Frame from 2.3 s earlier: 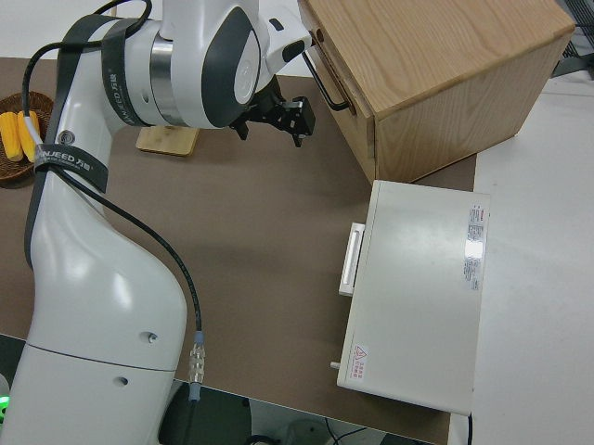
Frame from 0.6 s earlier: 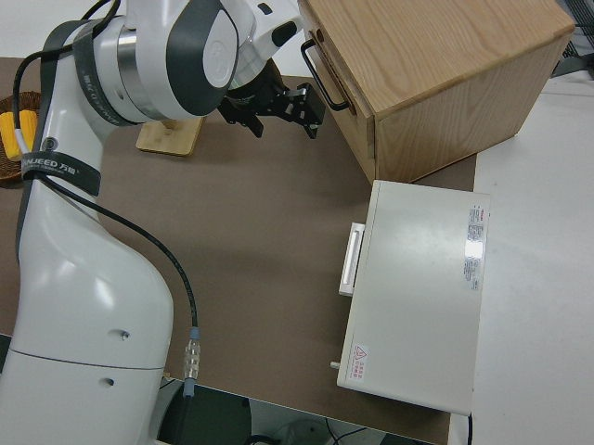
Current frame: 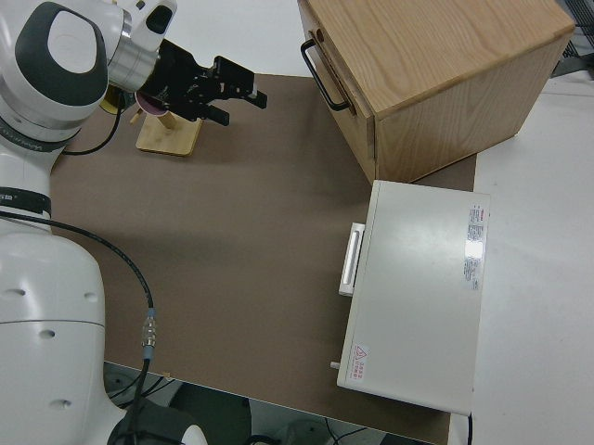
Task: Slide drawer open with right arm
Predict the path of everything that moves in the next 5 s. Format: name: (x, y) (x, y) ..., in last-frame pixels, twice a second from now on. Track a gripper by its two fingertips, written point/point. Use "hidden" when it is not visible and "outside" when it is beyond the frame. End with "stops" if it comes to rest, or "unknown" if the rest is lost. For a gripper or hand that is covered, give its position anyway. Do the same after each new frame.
wooden drawer with black handle: (388, 61) (388, 61) (388, 61) (388, 61) (388, 61) (388, 61) (388, 61) (379, 65) (363, 71) (347, 78) (326, 87)
small green carton: hidden hidden hidden hidden hidden hidden hidden hidden hidden (328, 102) (309, 111)
robot's right gripper: (265, 103)/(231, 120) (264, 87)/(250, 117) (267, 69)/(266, 104) (284, 58)/(290, 93) (297, 56)/(306, 90) (313, 57)/(321, 90) (328, 64)/(331, 79) (330, 70)/(330, 76) (312, 78)/(314, 84) (286, 90)/(287, 96) (261, 102)/(263, 108)

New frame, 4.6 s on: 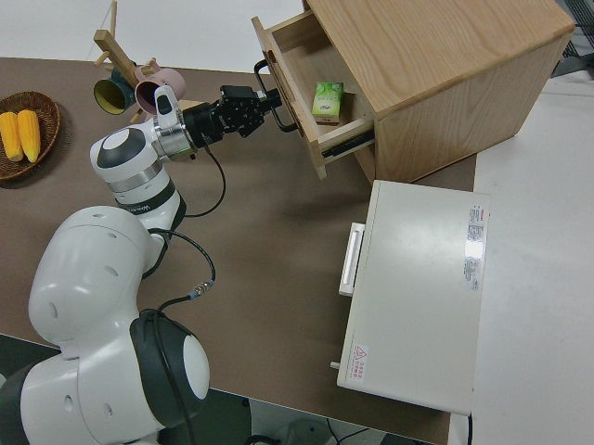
wooden drawer with black handle: (344, 79) (322, 89) (299, 99) (286, 105) (278, 109) stops
small green carton: (328, 102) (304, 113) (281, 124) (266, 131) (258, 136) stops
robot's right gripper: (280, 93)/(282, 98) (256, 105)/(258, 110) (230, 118)/(232, 123) (212, 127)/(215, 132) (205, 131)/(208, 136) (204, 130)/(209, 137) (192, 120)/(206, 143) (187, 122)/(200, 144) (166, 129)/(171, 150) (158, 131)/(151, 149) (165, 137)/(139, 146)

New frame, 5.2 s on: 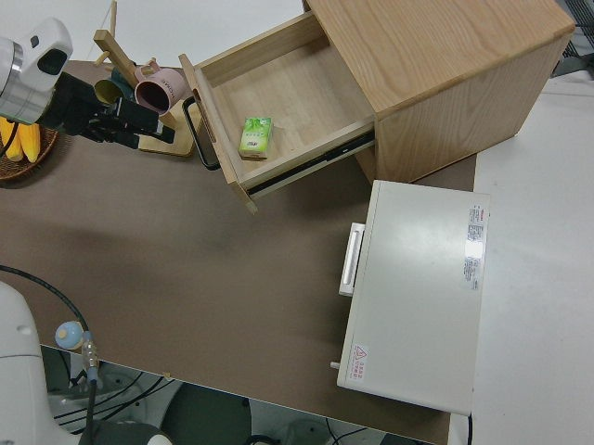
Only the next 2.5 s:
robot's right gripper: (174, 139)/(140, 144) (224, 132)/(176, 128) (267, 132)/(213, 128) (288, 133)/(235, 131) (294, 139)/(242, 135) (306, 138)/(254, 136)

